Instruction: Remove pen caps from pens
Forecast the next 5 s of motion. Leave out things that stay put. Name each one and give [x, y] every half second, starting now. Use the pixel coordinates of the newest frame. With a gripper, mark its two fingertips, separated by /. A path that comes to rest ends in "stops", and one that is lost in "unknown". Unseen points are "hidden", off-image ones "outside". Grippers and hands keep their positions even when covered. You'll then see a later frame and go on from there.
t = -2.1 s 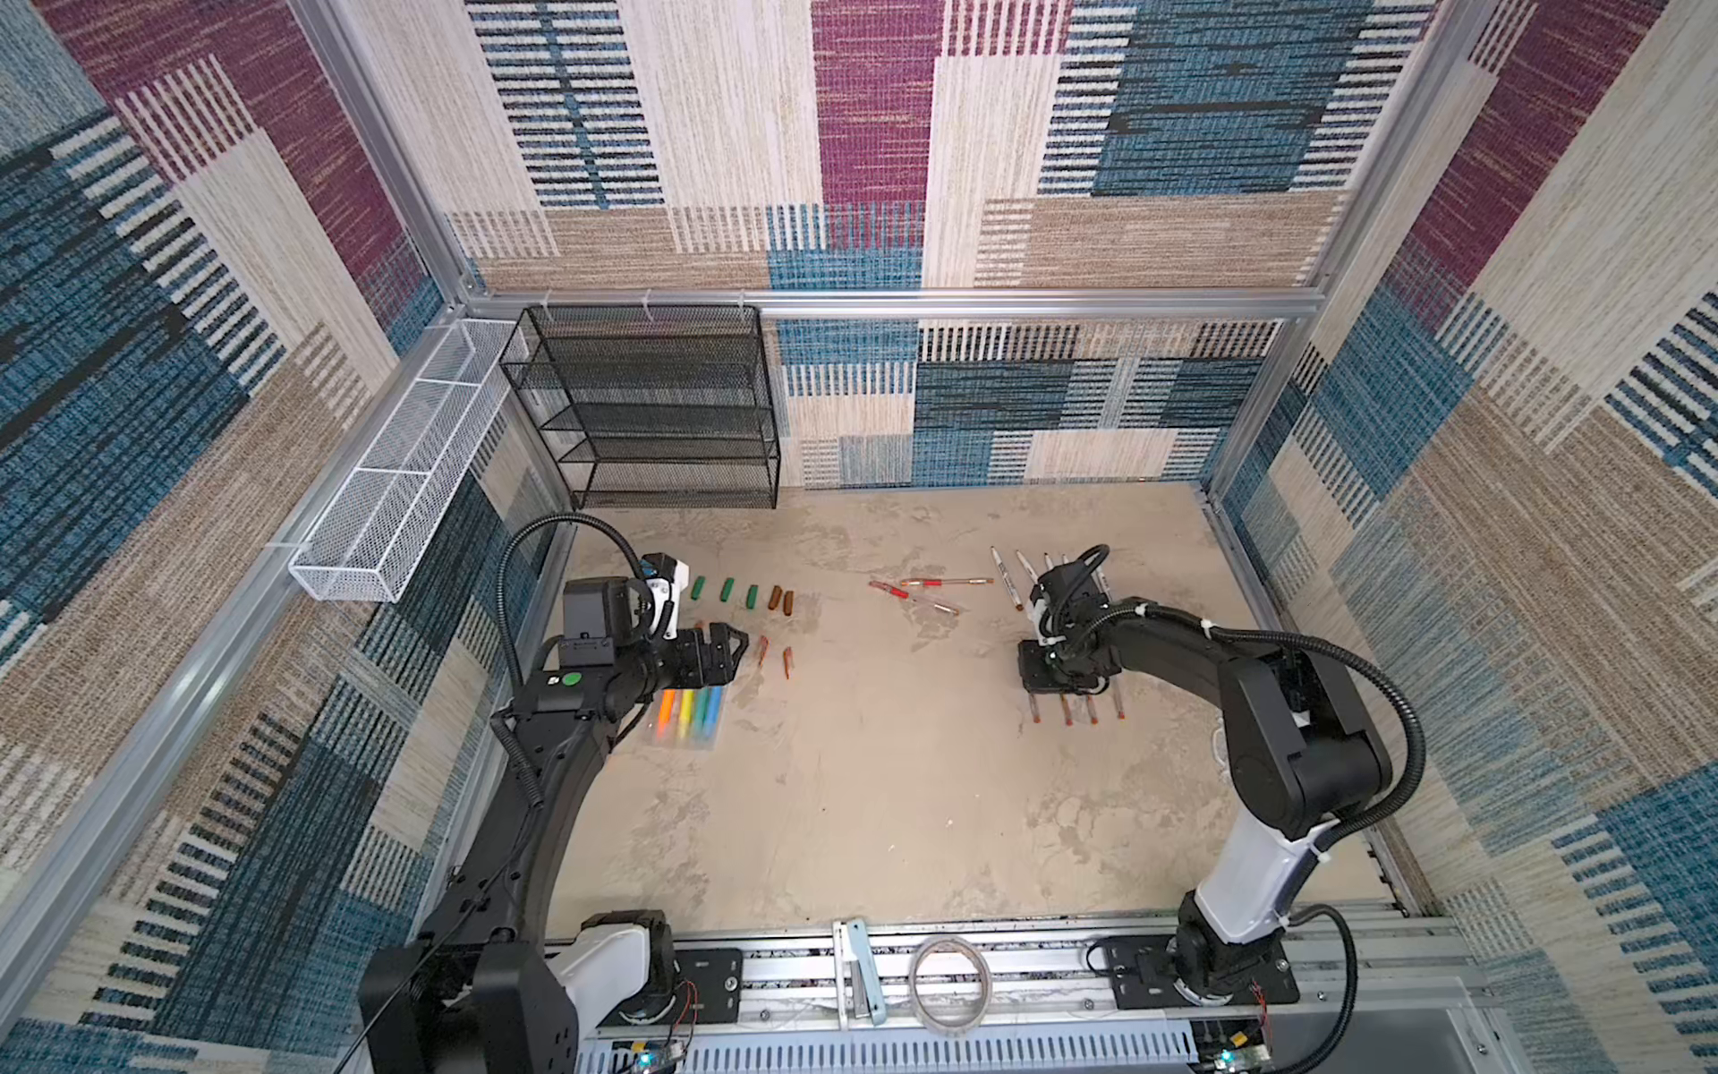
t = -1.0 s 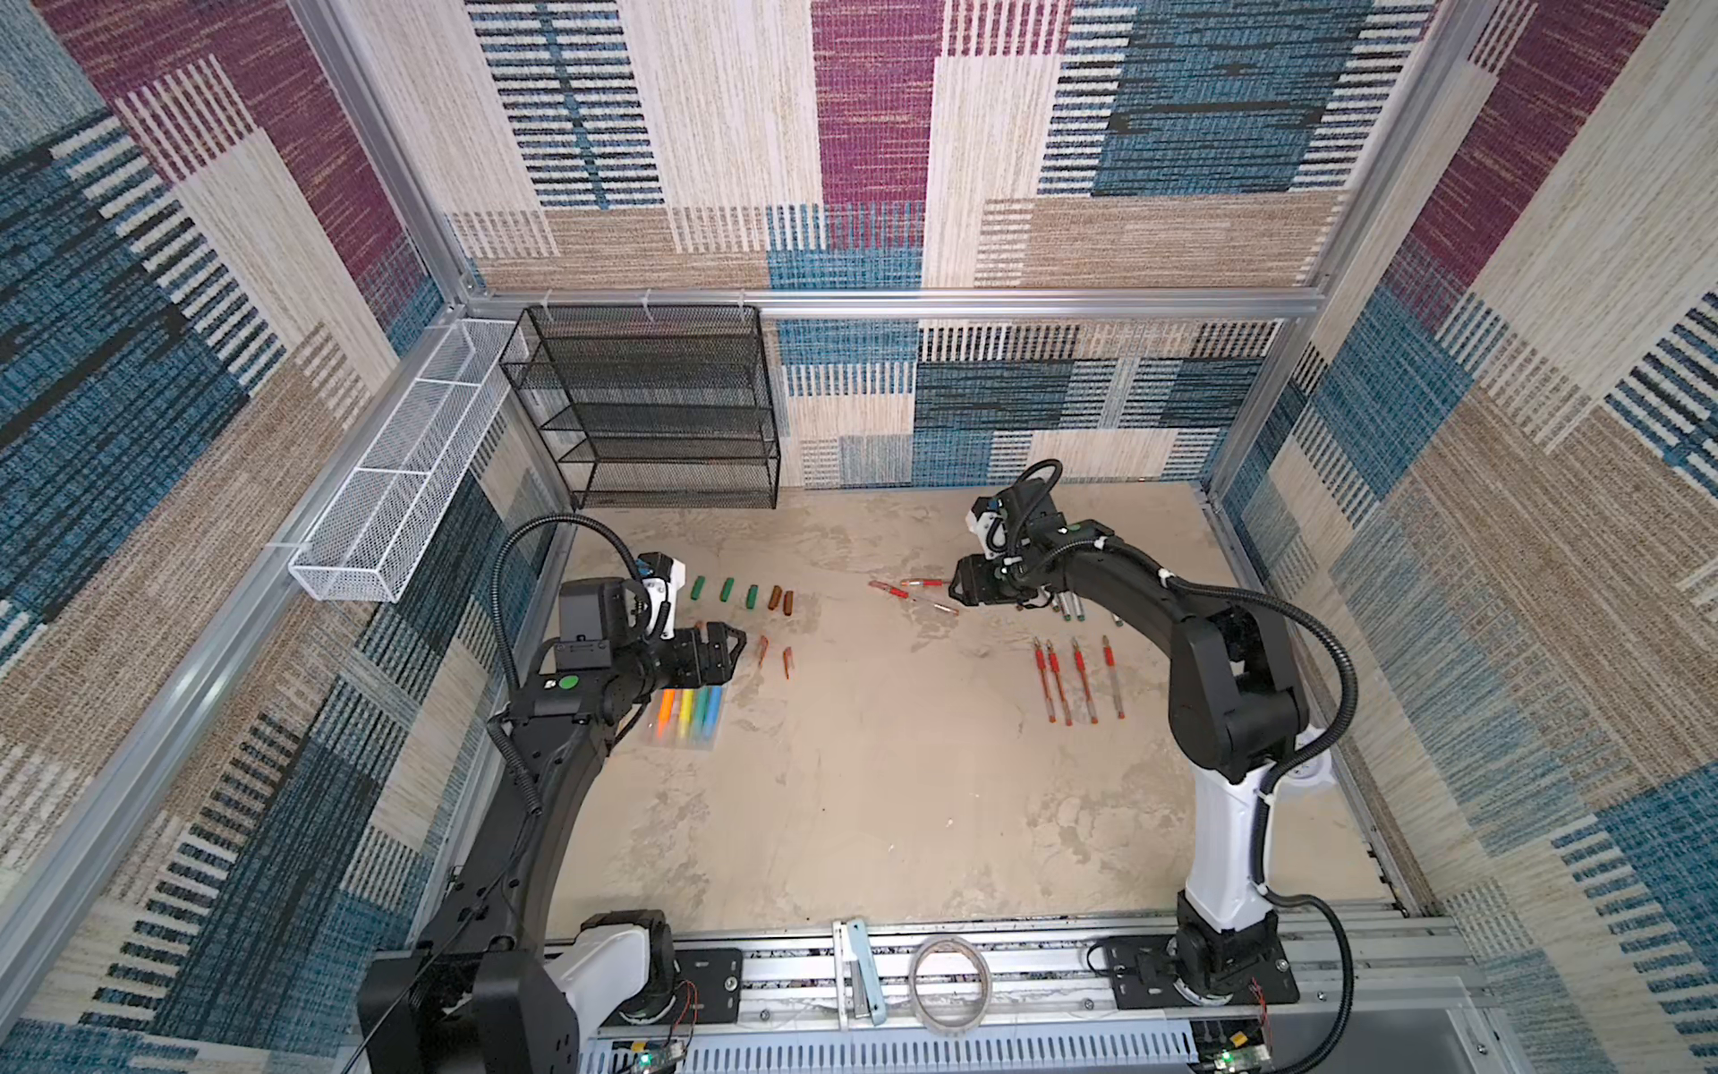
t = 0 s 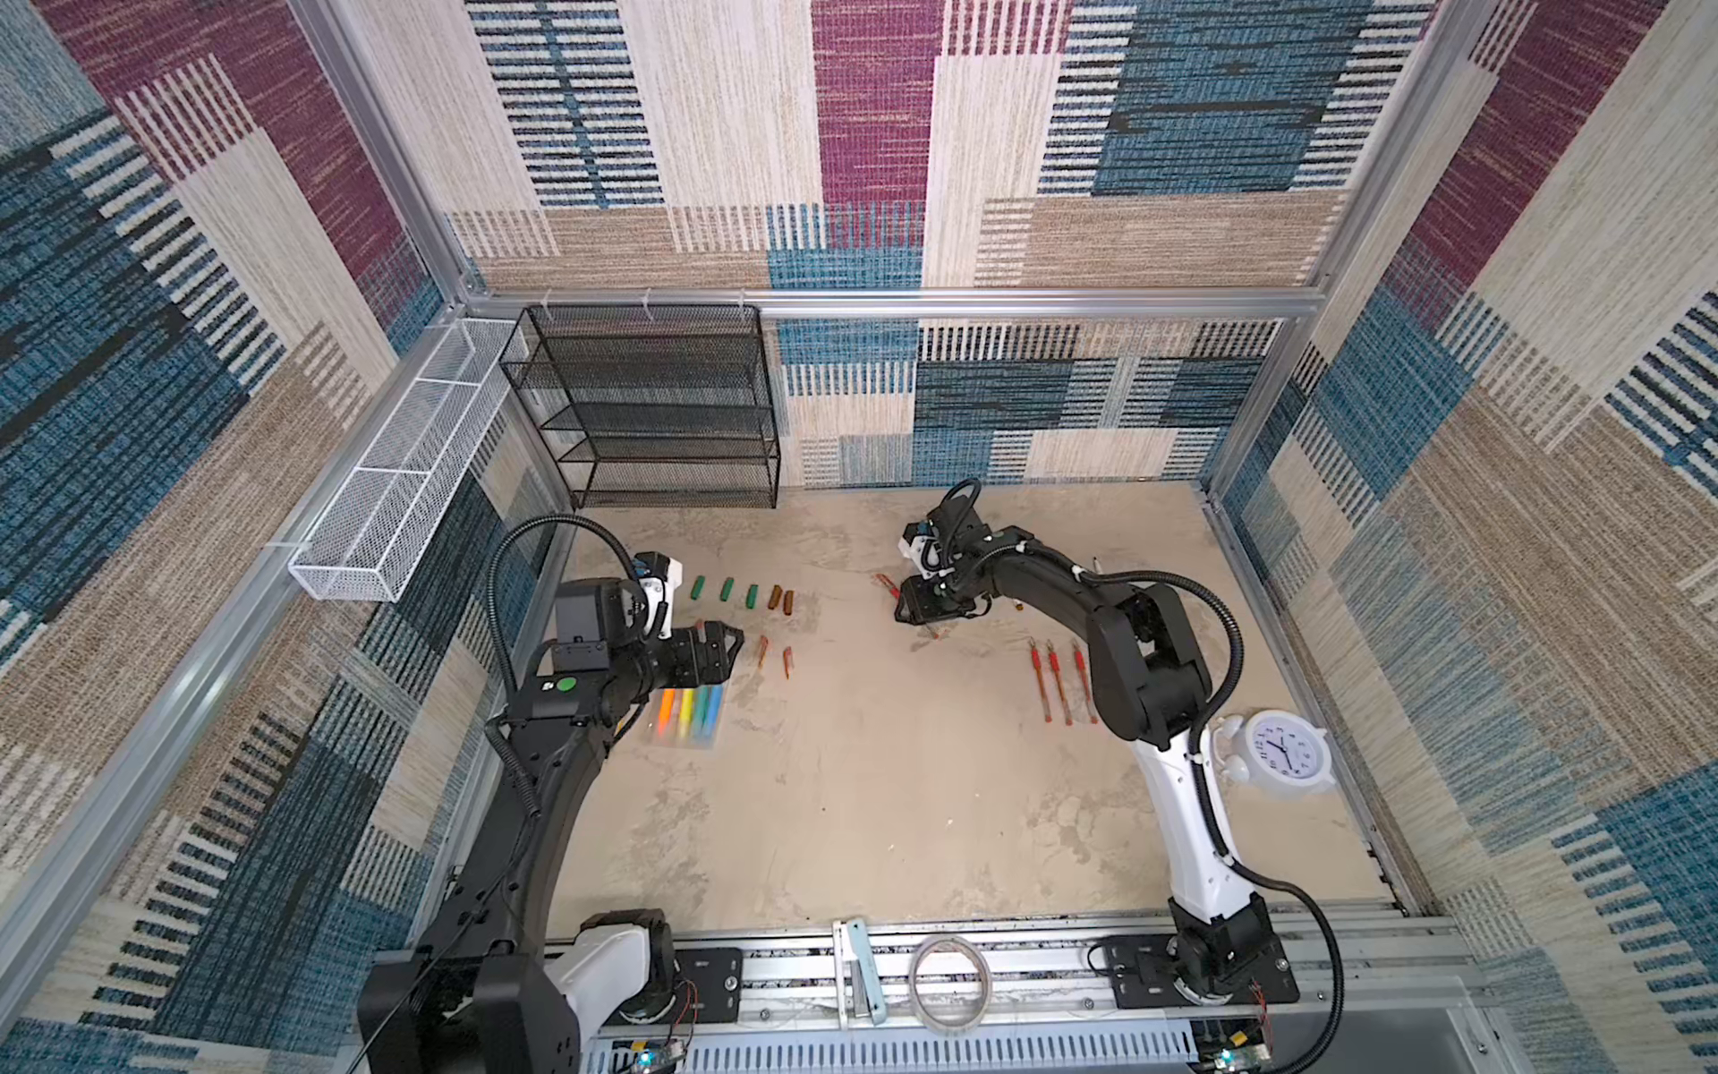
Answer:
red pen: [910, 604] [907, 604] [905, 613] [887, 633] [846, 646] [824, 658] [816, 664] [814, 668] [863, 720] [918, 705] [961, 697]
red pen cap: [886, 583] [888, 580] [886, 586] [865, 598] [824, 605] [801, 613] [797, 616] [795, 619] [797, 618] [804, 645] [813, 659]
robot's left gripper: [681, 639]/[740, 637] [680, 638]/[740, 636] [679, 636]/[740, 635] [711, 633]/[759, 631] [753, 618]/[784, 608] [796, 595]/[809, 588] [800, 599]/[803, 598] [799, 605]/[802, 603] [793, 599]/[796, 597] [809, 628]/[813, 627] [816, 647]/[821, 646]
robot's right gripper: [897, 618]/[918, 614] [898, 611]/[911, 607] [903, 621]/[907, 619] [886, 637]/[890, 637] [835, 642]/[839, 641] [814, 651]/[817, 650] [809, 652]/[813, 650] [806, 660]/[807, 659] [854, 724]/[857, 722] [905, 698]/[908, 697] [959, 690]/[963, 690]

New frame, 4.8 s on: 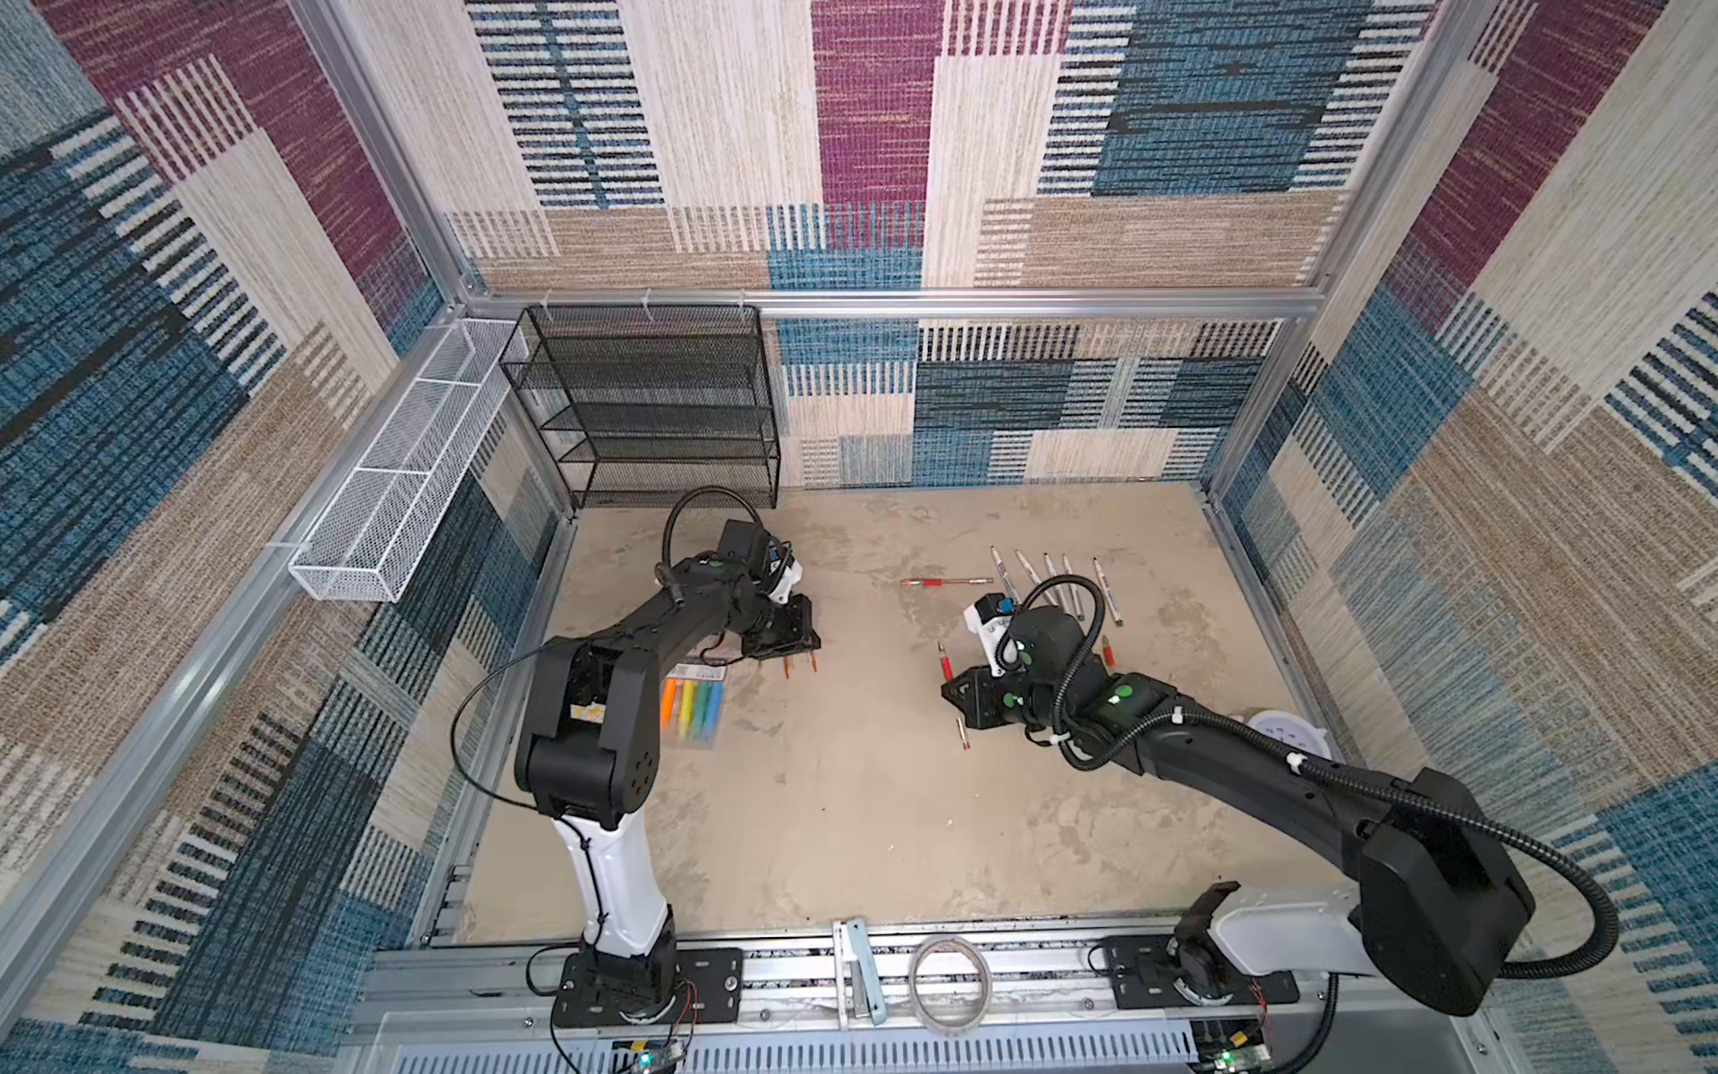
red pen: [953, 695] [976, 699] [998, 703] [1006, 696] [1012, 687] stops
robot's left gripper: [815, 645]/[819, 644] [814, 653]/[819, 652] [807, 656]/[822, 654] [800, 631]/[827, 628] [758, 638]/[802, 646] [704, 646]/[765, 645] [693, 639]/[755, 637] stops
robot's right gripper: [944, 691]/[949, 690] [981, 692]/[985, 692] [990, 697]/[994, 697] [1000, 685]/[1004, 685] [1012, 677]/[1016, 677] [1013, 675]/[1017, 675] [1011, 672]/[1020, 672] [1001, 627]/[1023, 628] [942, 542]/[974, 543] [920, 558]/[949, 560] [933, 597]/[960, 600]

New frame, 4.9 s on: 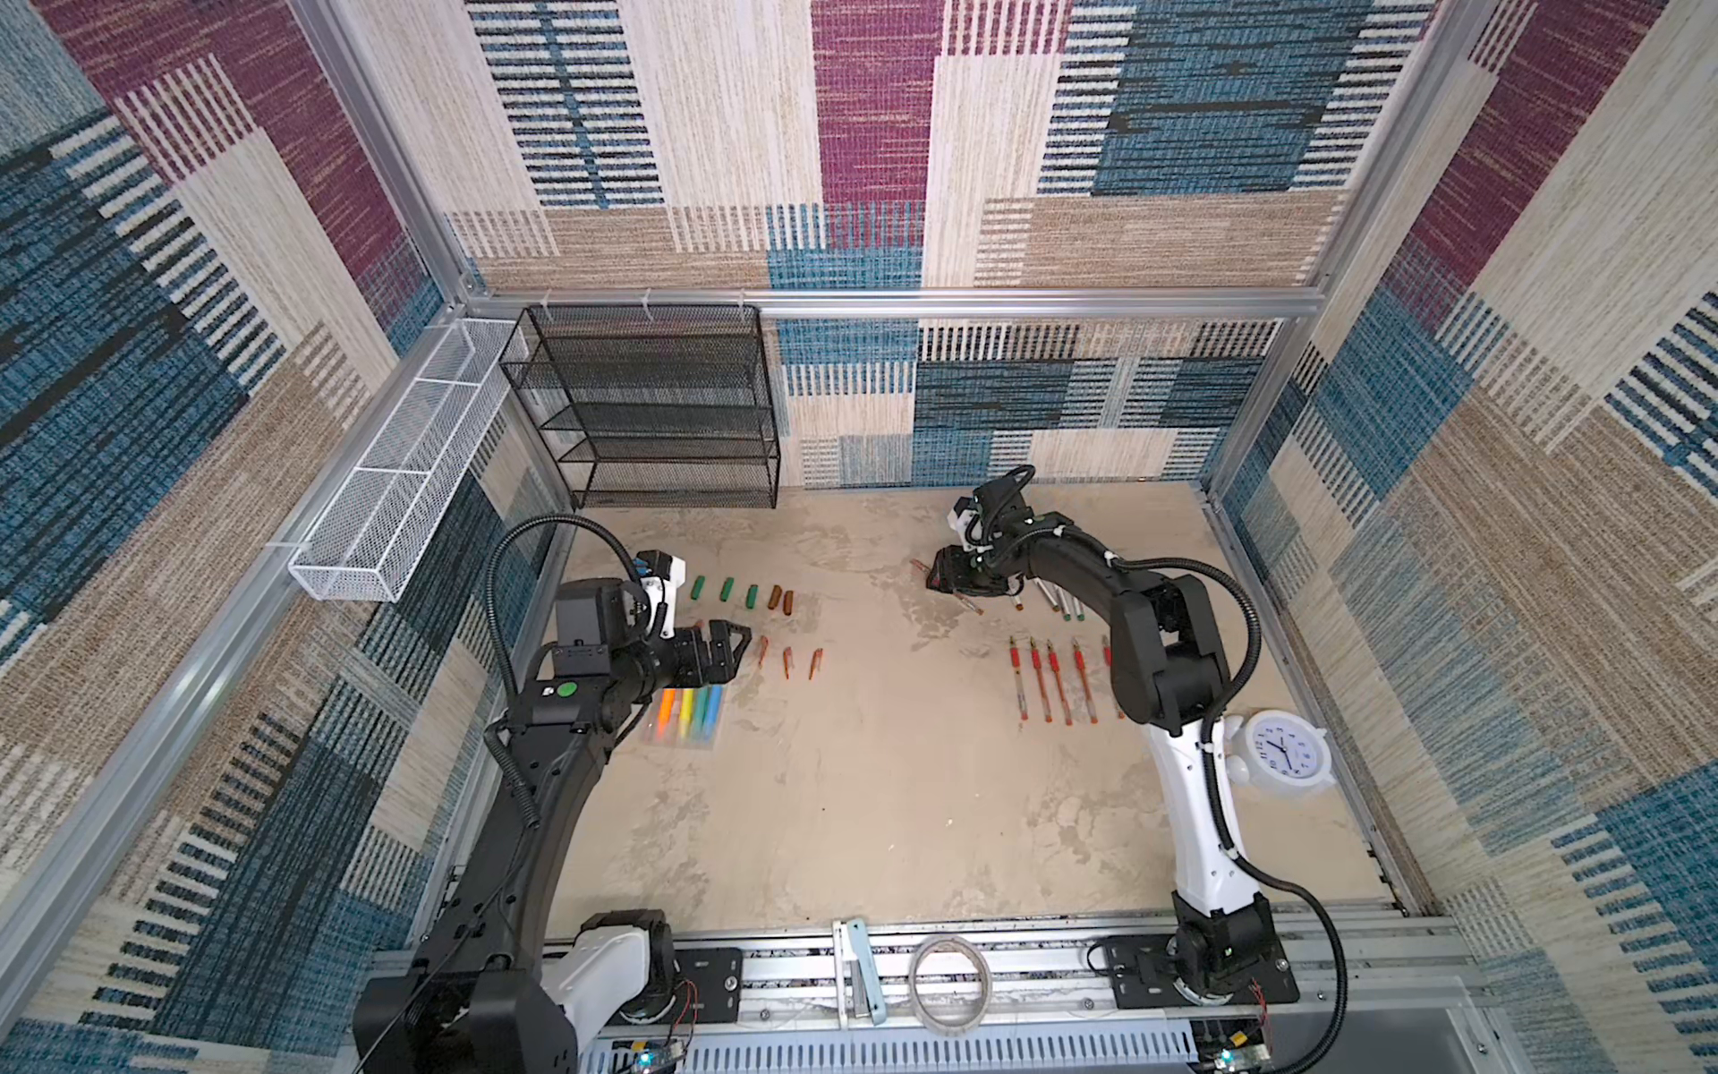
red pen: [948, 583] [945, 591] [944, 592] [946, 597] [942, 610] [899, 631] [864, 643] [856, 649] [850, 657] [874, 669] [916, 682]
red pen cap: [921, 567] [934, 564] [934, 564] hidden hidden [883, 591] [848, 598] [840, 604] [834, 612] [834, 625] [837, 641]
robot's left gripper: [686, 636]/[748, 634] [688, 637]/[749, 634] [687, 637]/[748, 634] [687, 639]/[748, 636] [699, 637]/[757, 636] [742, 628]/[781, 617] [816, 597]/[845, 583] [839, 596]/[846, 592] [839, 604]/[842, 602] stops
robot's right gripper: [928, 585]/[956, 587] [940, 602]/[966, 603] [930, 589]/[950, 587] [944, 602]/[948, 602] [945, 616]/[948, 616] [899, 639]/[902, 639] [861, 647]/[863, 646] [849, 651]/[852, 650] [837, 653]/[848, 650] [843, 663]/[846, 662] [898, 720]/[901, 719]

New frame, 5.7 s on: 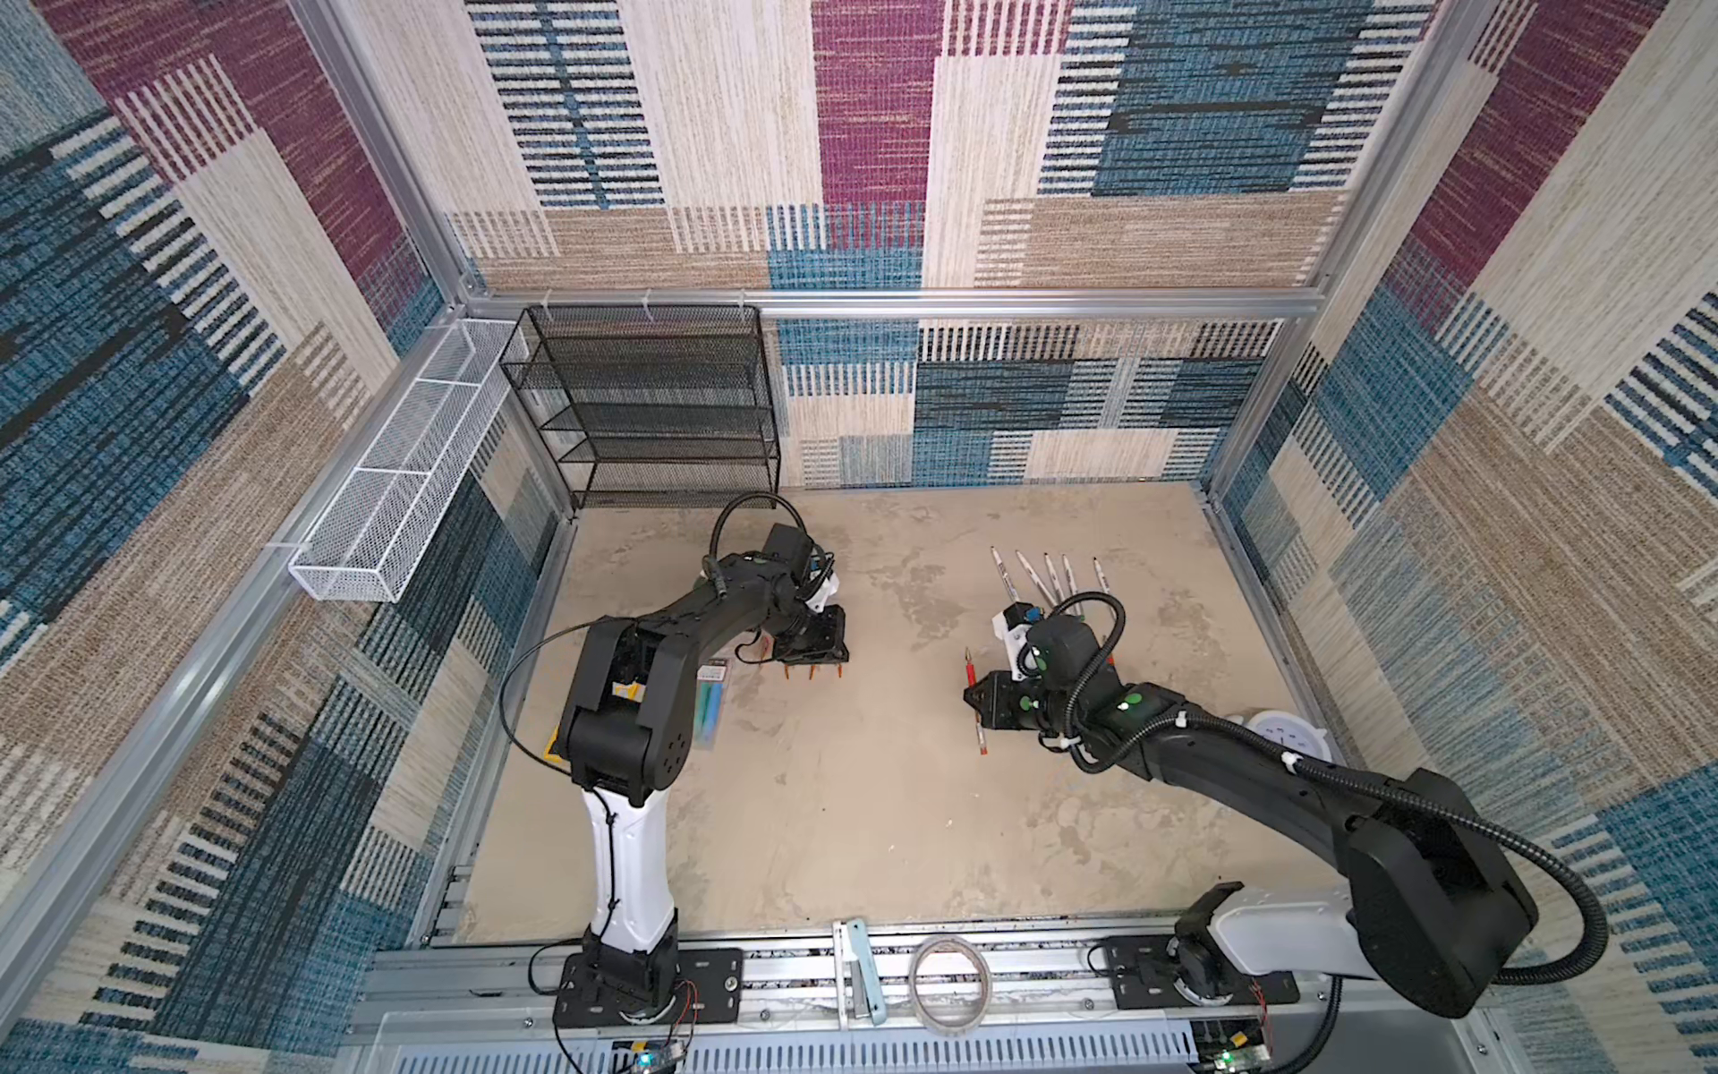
red pen: [974, 701] [988, 686] [995, 676] stops
robot's left gripper: [842, 658]/[847, 658] [830, 667]/[845, 665] [812, 648]/[843, 646] [753, 643]/[802, 649] [697, 631]/[760, 631] [682, 628]/[745, 626] [666, 607]/[733, 611] [669, 650]/[733, 659] [671, 663]/[734, 669] [654, 642]/[719, 642] [654, 644]/[720, 644]
robot's right gripper: [966, 696]/[970, 696] [981, 680]/[985, 680] [985, 670]/[989, 670] [992, 669]/[997, 670] [994, 666]/[1003, 667] [995, 650]/[1009, 651] [1008, 591]/[1074, 587] [1084, 608]/[1151, 604] [1087, 620]/[1152, 614] [1101, 629]/[1167, 627] [1101, 626]/[1168, 624]

